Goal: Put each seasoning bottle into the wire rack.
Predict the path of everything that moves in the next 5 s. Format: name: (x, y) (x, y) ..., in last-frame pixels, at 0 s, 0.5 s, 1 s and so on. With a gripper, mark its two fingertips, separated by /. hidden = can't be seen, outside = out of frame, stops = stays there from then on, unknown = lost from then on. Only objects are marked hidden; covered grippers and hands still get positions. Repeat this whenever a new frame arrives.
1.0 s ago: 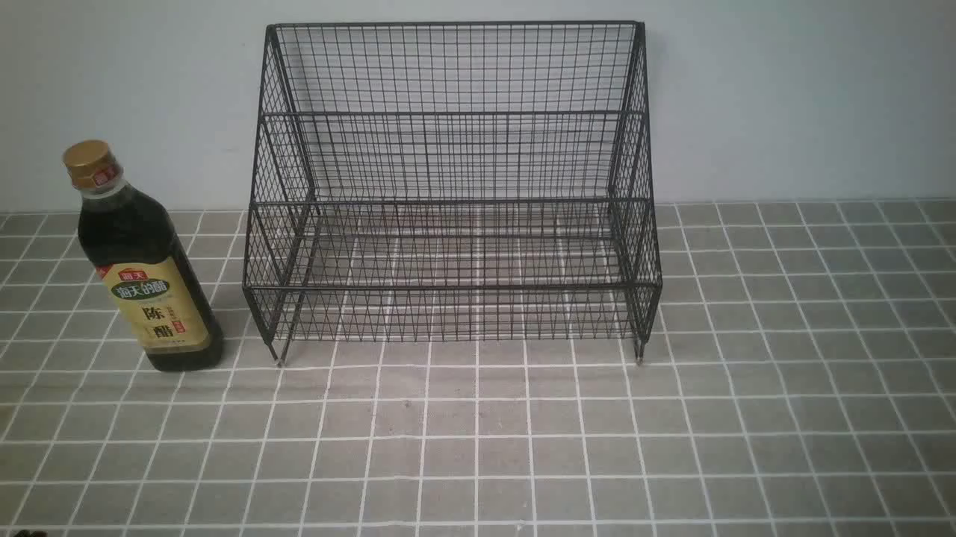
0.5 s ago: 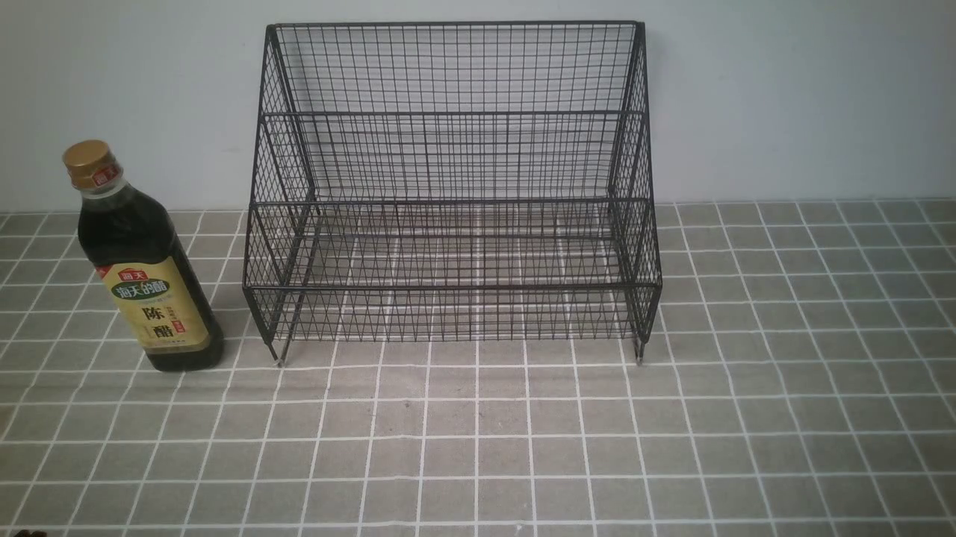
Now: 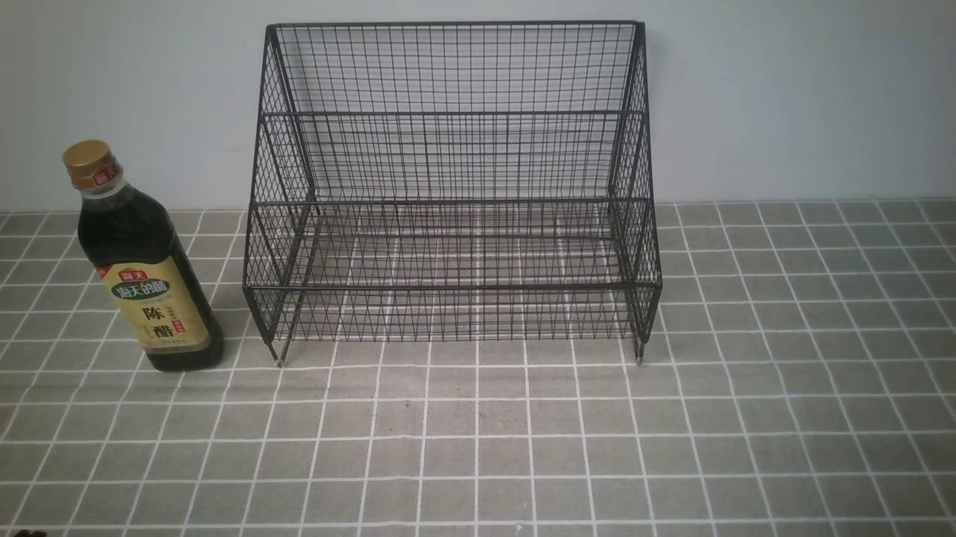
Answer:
dark vinegar bottle with yellow label: (146, 263) (146, 263) (146, 263) (147, 263) (147, 263) (148, 264) (143, 263) (143, 193) (269, 165) (275, 151) (291, 192)
robot's left gripper: outside (33, 531)/(33, 531) outside outside (37, 135)/(117, 121) (91, 167)/(142, 157) (88, 174)/(131, 170) (13, 16)/(62, 5) (222, 15)/(261, 5) (241, 21)/(281, 19) (274, 103)/(310, 102)

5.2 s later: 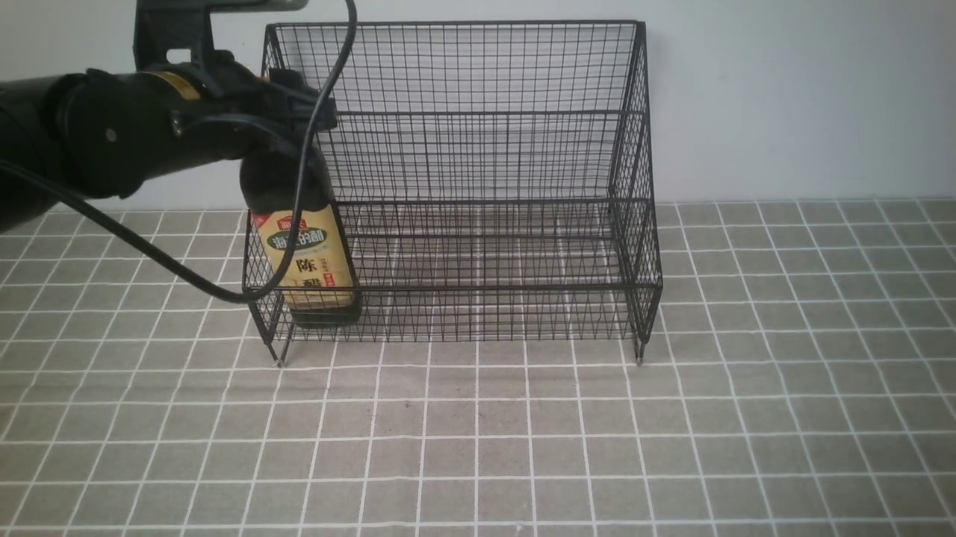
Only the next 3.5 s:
robot's left gripper: (270, 105)/(318, 105) (210, 42)/(287, 46) (116, 246)/(117, 246) outside outside outside stops

